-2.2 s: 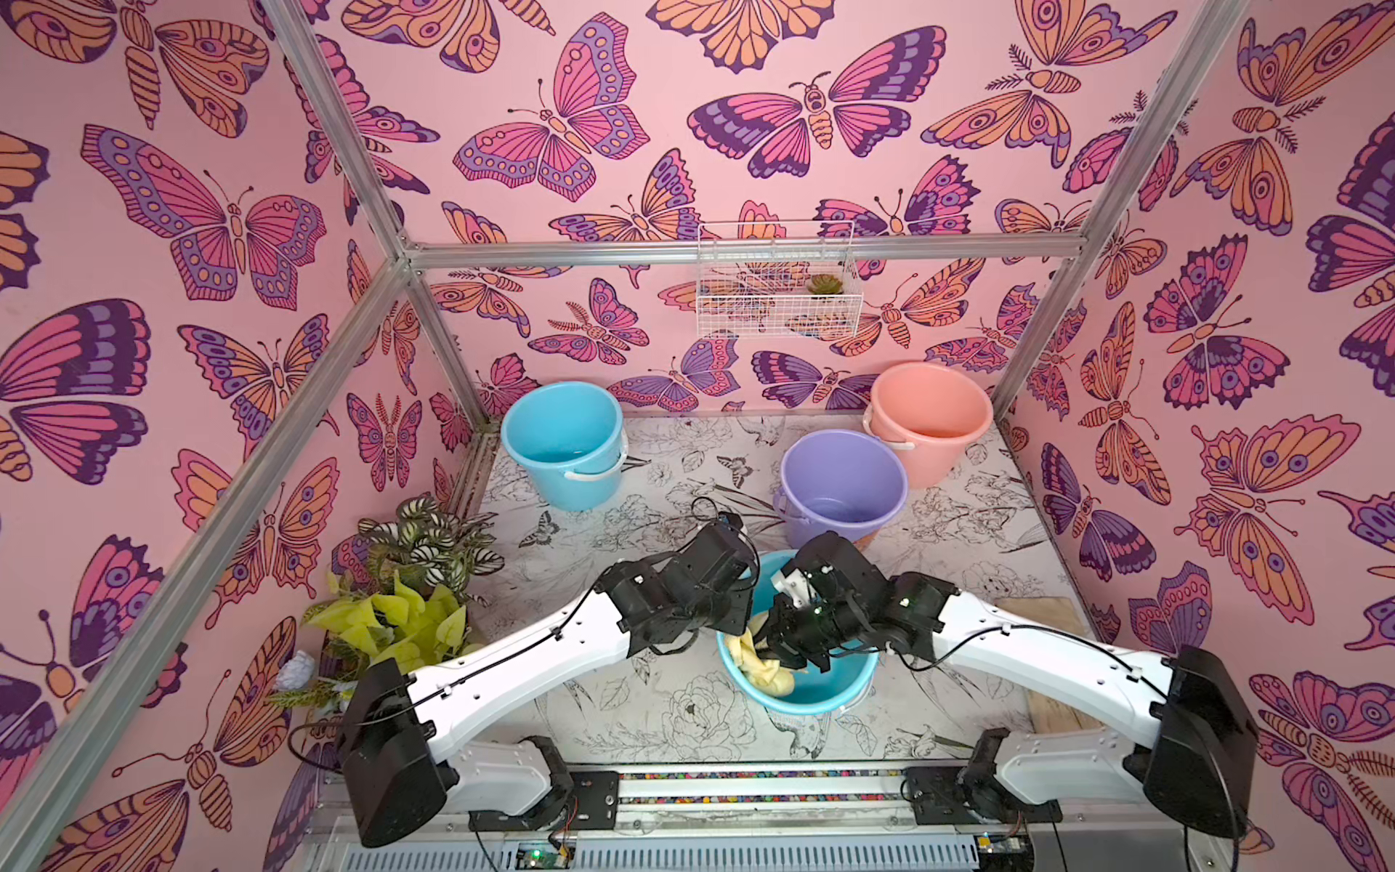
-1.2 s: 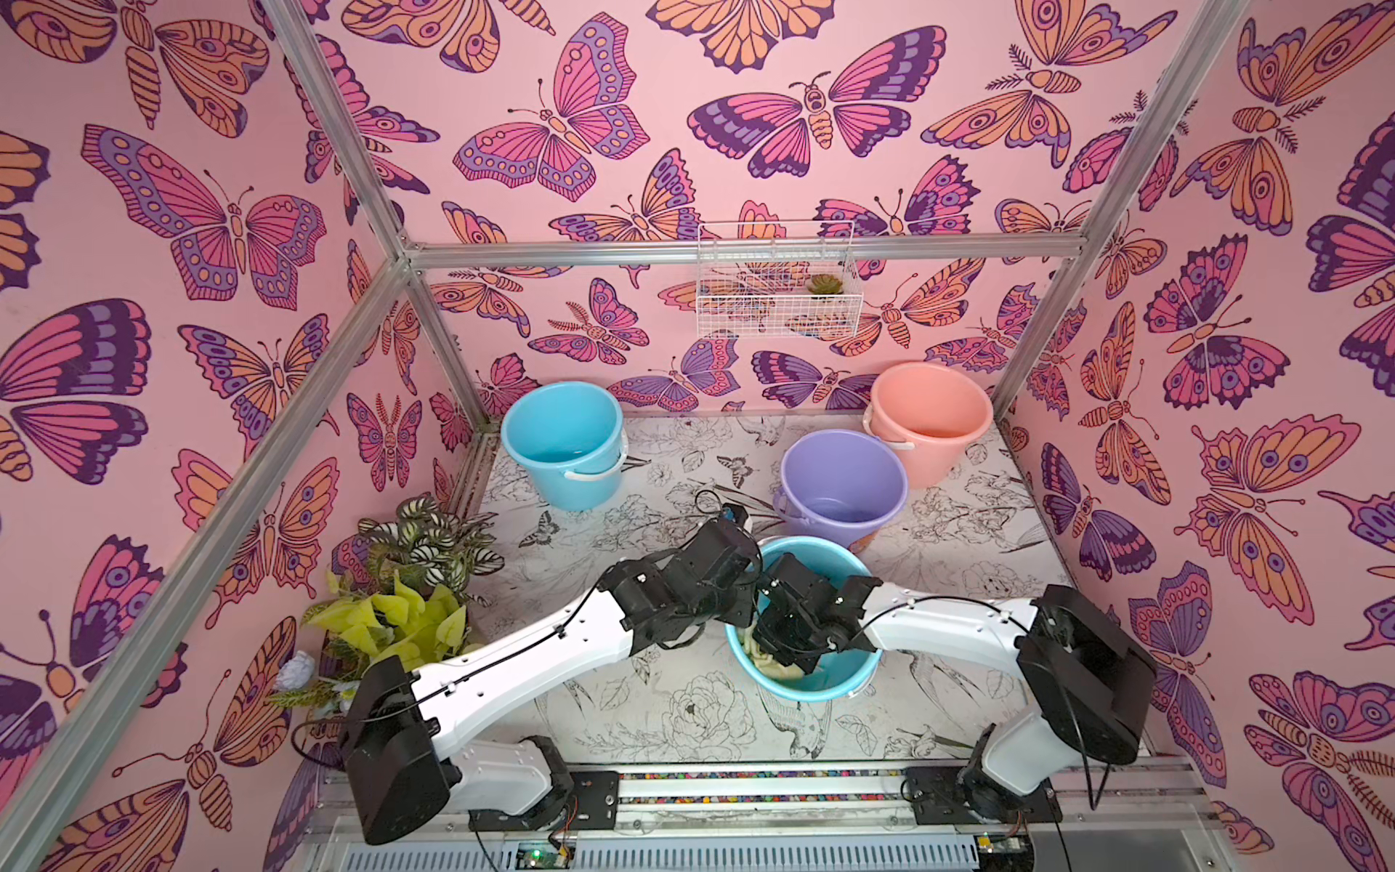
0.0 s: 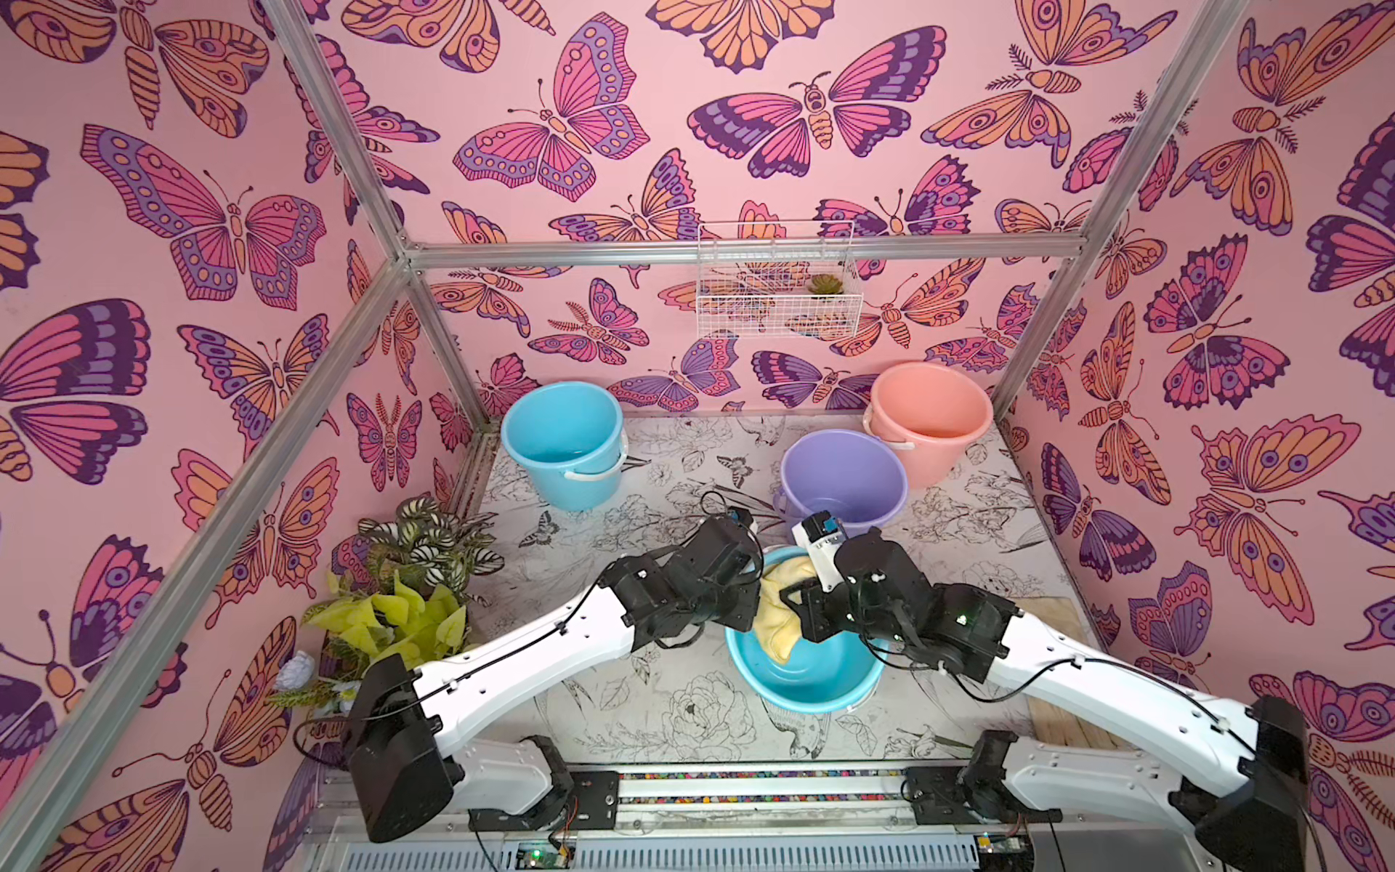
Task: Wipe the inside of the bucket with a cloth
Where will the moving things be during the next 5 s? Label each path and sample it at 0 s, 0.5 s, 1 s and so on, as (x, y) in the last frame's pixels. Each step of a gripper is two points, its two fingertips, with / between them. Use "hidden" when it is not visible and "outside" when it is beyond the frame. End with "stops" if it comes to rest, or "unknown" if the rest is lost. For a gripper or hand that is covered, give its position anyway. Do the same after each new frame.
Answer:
yellow cloth: (782, 608) (780, 595) (778, 582) (785, 587) (791, 593) (789, 607) (787, 621) (809, 623) (830, 624) (852, 626) (819, 622)
robot's right gripper: (779, 595)/(781, 594) (785, 595)/(786, 592) (771, 576)/(771, 573) (789, 572)/(788, 569) (784, 587)/(783, 585) (779, 626)/(777, 624) (785, 621)/(784, 618) (785, 613)/(785, 610) (794, 594)/(793, 591) (856, 627)/(854, 624) (828, 692)/(826, 689)

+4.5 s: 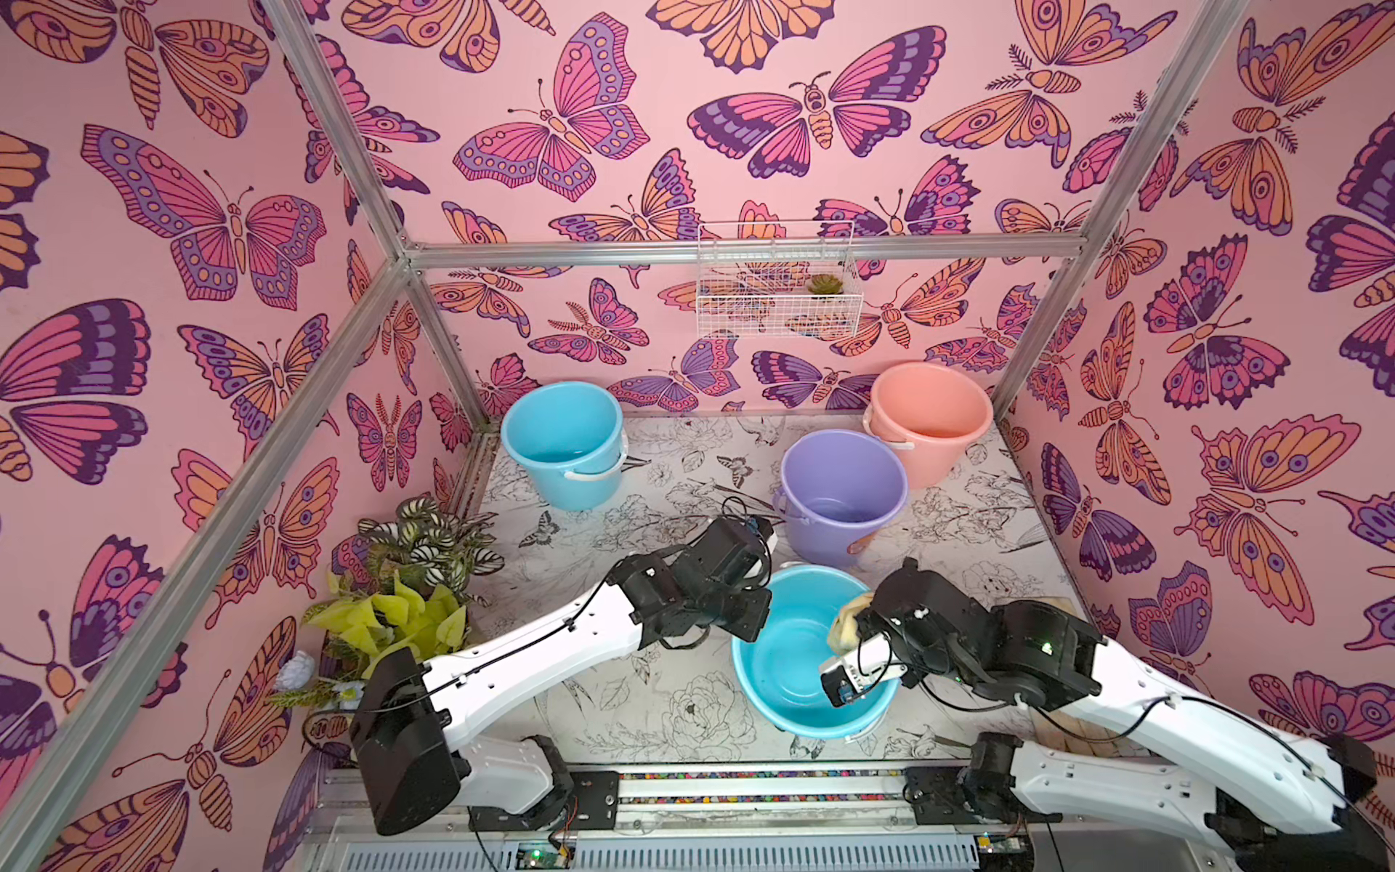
blue bucket with label: (815, 650) (811, 651) (807, 652) (810, 646) (813, 638) (812, 641) (811, 647) (788, 619) (750, 567) (722, 493) (716, 449)
yellow cloth: (852, 626) (819, 622) (785, 618) (788, 600) (826, 599) (817, 634) (794, 676) (785, 623) (830, 531) (913, 500) (916, 505)
robot's left gripper: (760, 605)/(764, 607) (755, 605)/(759, 607) (753, 607)/(756, 609) (756, 602)/(760, 604) (759, 599)/(762, 601) (759, 599)/(763, 601) (758, 603)/(762, 605) (746, 596)/(750, 597) (675, 553)/(679, 552) (664, 492)/(667, 490) (659, 437)/(662, 435)
robot's right gripper: (856, 627)/(854, 624) (828, 692)/(826, 689) (744, 654)/(743, 650) (769, 602)/(768, 599) (826, 591)/(825, 588) (857, 648)/(857, 644) (798, 700)/(798, 696) (747, 627)/(748, 623) (833, 508)/(836, 506) (943, 491)/(946, 491) (939, 501)/(942, 501)

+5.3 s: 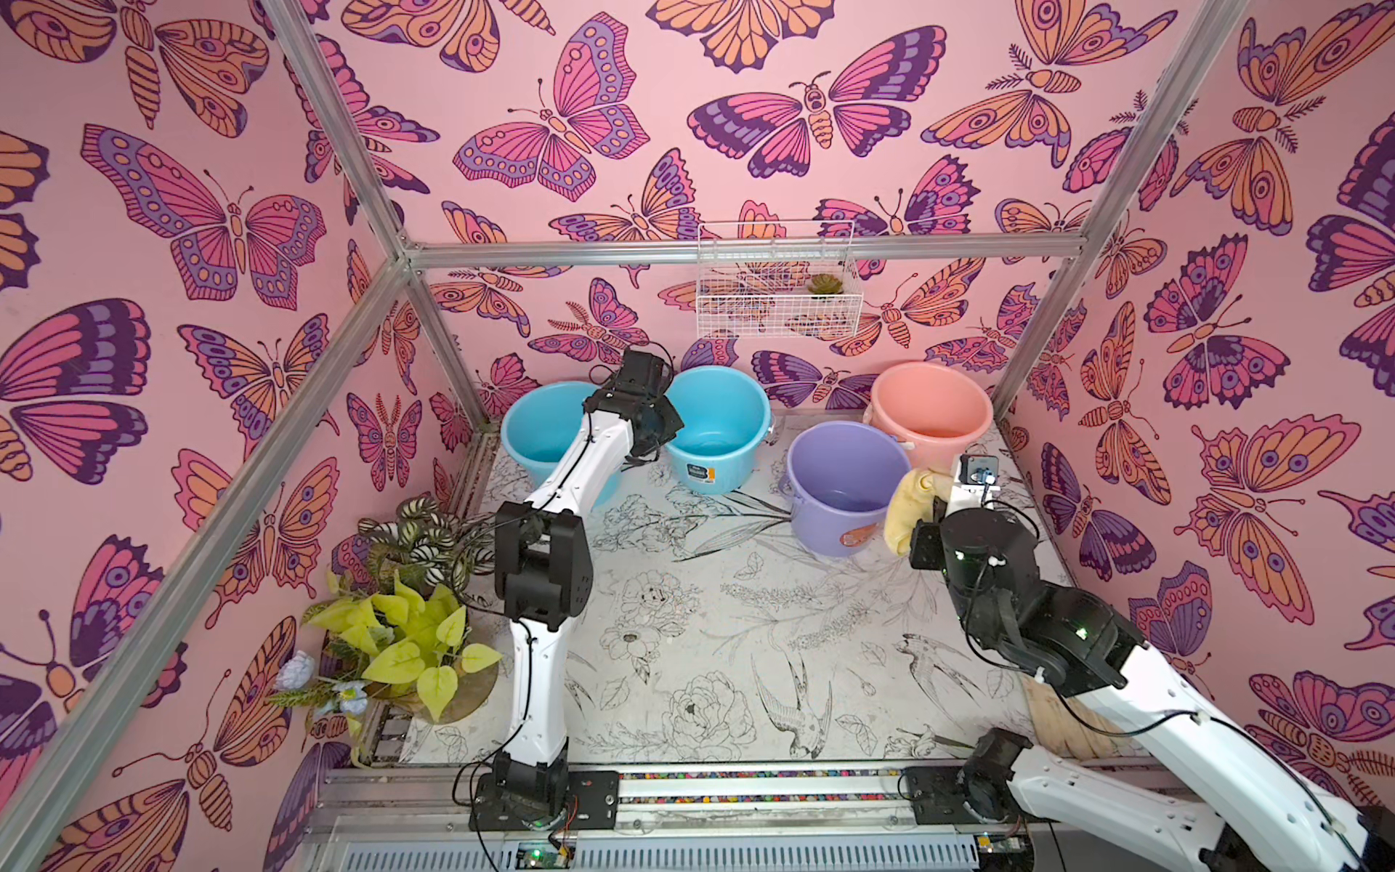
blue bucket with white handle: (567, 445) (567, 445) (567, 445) (567, 445) (572, 445) (585, 447) (591, 460) (653, 515) (767, 603) (806, 630) (810, 641)
yellow cloth: (913, 508) (913, 511) (915, 517) (912, 519) (913, 522) (914, 524) (924, 520) (922, 506) (868, 508) (818, 590) (800, 645)
robot's left gripper: (666, 434)/(669, 432) (660, 429)/(676, 418) (631, 422)/(653, 408) (545, 483)/(568, 458) (539, 481)/(556, 460) (538, 473)/(541, 469) (533, 473)/(536, 469) (599, 524)/(604, 522) (709, 581)/(714, 581) (747, 594)/(752, 596) (755, 601)/(760, 603)
robot's right gripper: (936, 501)/(940, 501) (938, 502)/(941, 502) (937, 508)/(941, 508) (930, 509)/(933, 509) (933, 511)/(937, 511) (934, 513)/(937, 513) (945, 508)/(948, 508) (959, 477)/(963, 478) (879, 488)/(881, 487) (813, 575)/(815, 572) (798, 641)/(798, 637)

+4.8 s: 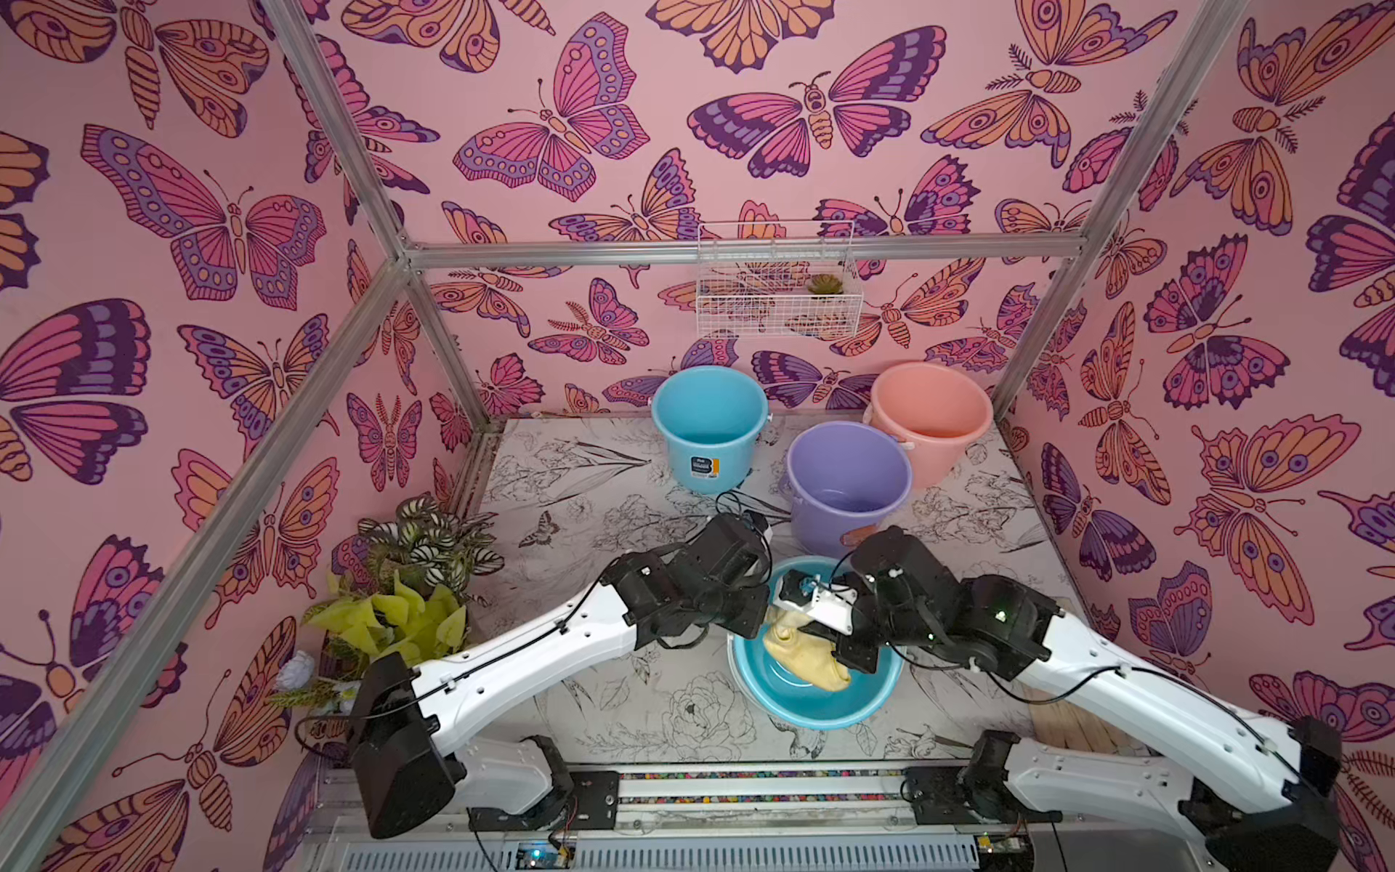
blue bucket with white handle: (813, 641) (805, 642) (797, 643) (790, 637) (797, 644) (794, 665) (783, 671) (777, 663) (785, 653) (795, 657) (800, 665)
yellow cloth: (806, 650) (791, 638) (776, 627) (783, 605) (796, 636) (782, 676) (758, 677) (753, 656) (770, 642) (786, 671) (792, 699)
robot's left gripper: (756, 600)/(761, 602) (752, 601)/(756, 603) (742, 602)/(747, 604) (735, 595)/(740, 597) (743, 599)/(747, 601) (739, 614)/(744, 616) (732, 615)/(737, 618) (728, 608)/(733, 610) (736, 600)/(741, 602) (748, 605)/(753, 608) (747, 611)/(752, 613)
robot's right gripper: (797, 628)/(797, 624) (792, 638)/(792, 635) (782, 634)/(781, 631) (782, 594)/(781, 592) (813, 632)/(812, 629) (791, 691)/(790, 688) (744, 682)/(744, 679) (743, 634)/(742, 631) (780, 623)/(778, 620) (808, 678)/(806, 675) (764, 698)/(763, 695)

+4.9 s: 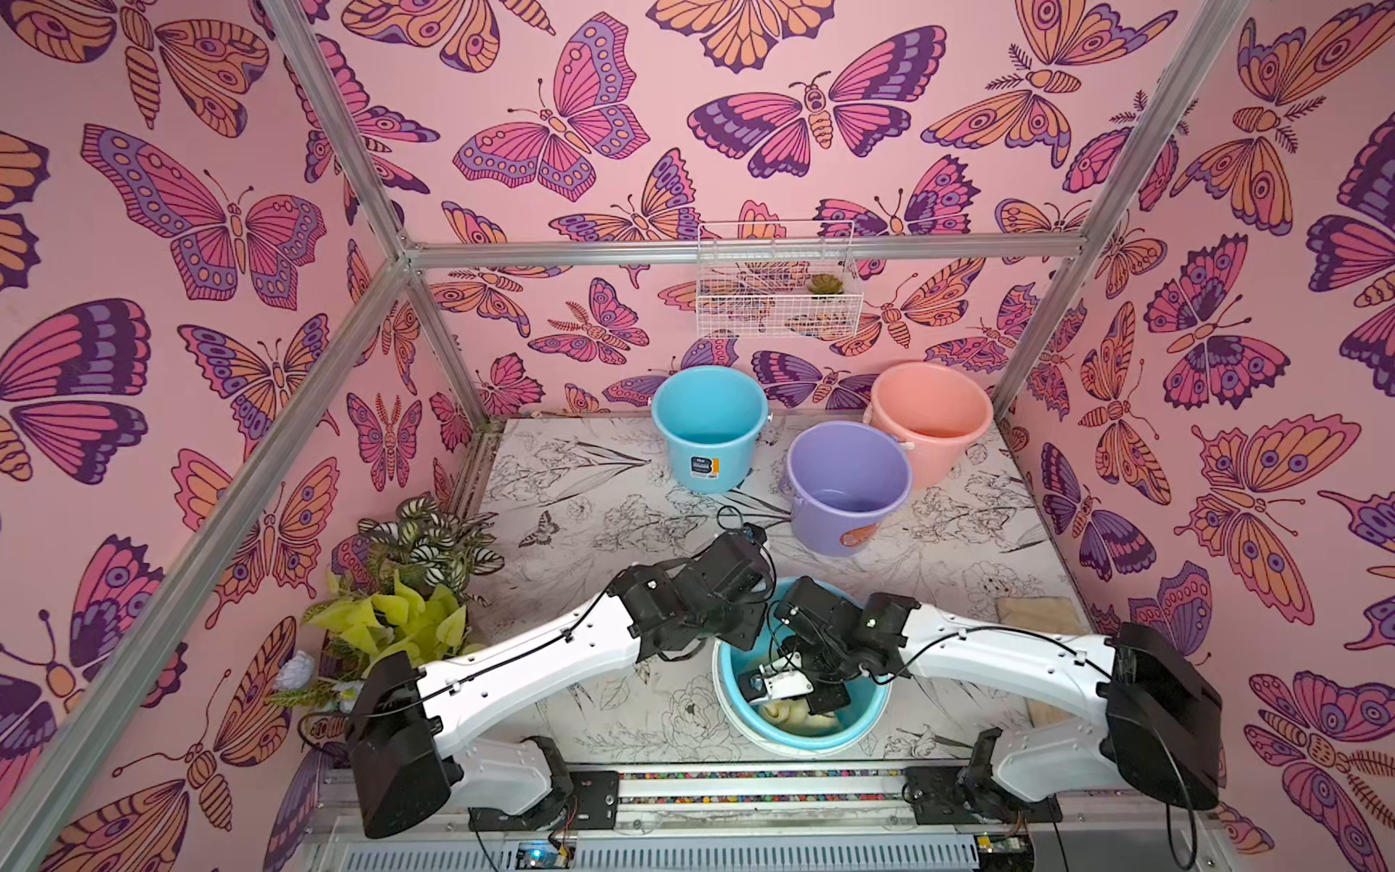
yellow cloth: (796, 706) (782, 680) (769, 653) (770, 623) (777, 624) (788, 626) (793, 614) (788, 612) (788, 625) (786, 667) (773, 666)
robot's right gripper: (778, 700)/(777, 697) (742, 678)/(742, 674) (748, 640)/(748, 637) (777, 608)/(776, 605) (790, 614)/(789, 611) (796, 635)/(795, 632) (798, 634)/(798, 631) (770, 618)/(769, 615) (789, 608)/(788, 606) (806, 675)/(804, 672) (761, 672)/(761, 669)

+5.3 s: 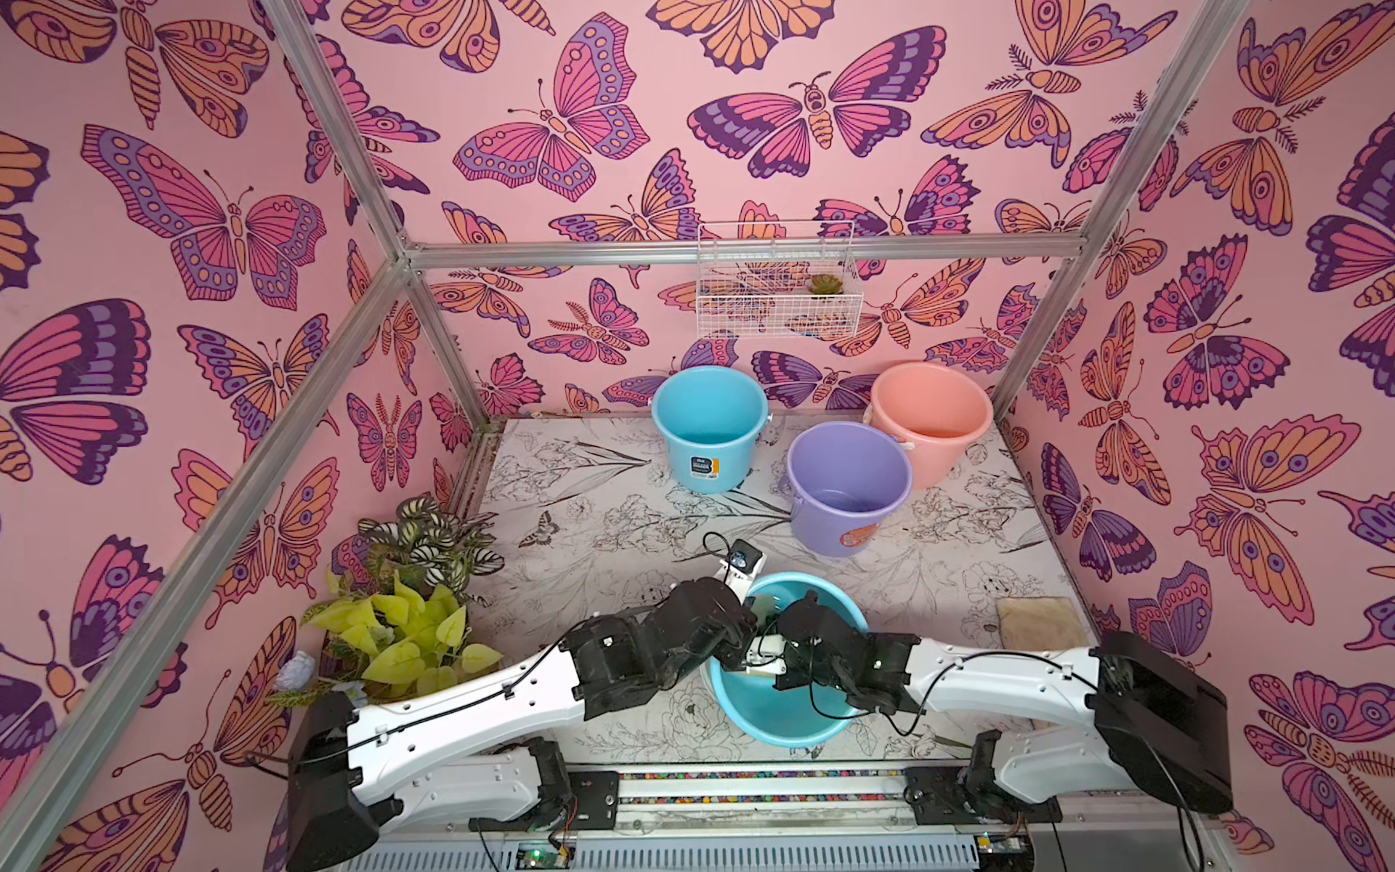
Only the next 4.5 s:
yellow cloth: (763, 641) (780, 602) (785, 596) (790, 590) (786, 590) (773, 611) (760, 641) (752, 656) (764, 616) (770, 602)
robot's right gripper: (747, 638)/(747, 635) (768, 597)/(768, 595) (787, 638)/(787, 635) (799, 609)/(800, 606) (791, 598)/(790, 595) (765, 617)/(764, 614) (759, 651)/(758, 648) (750, 660)/(749, 657) (765, 632)/(764, 629) (801, 602)/(800, 599)

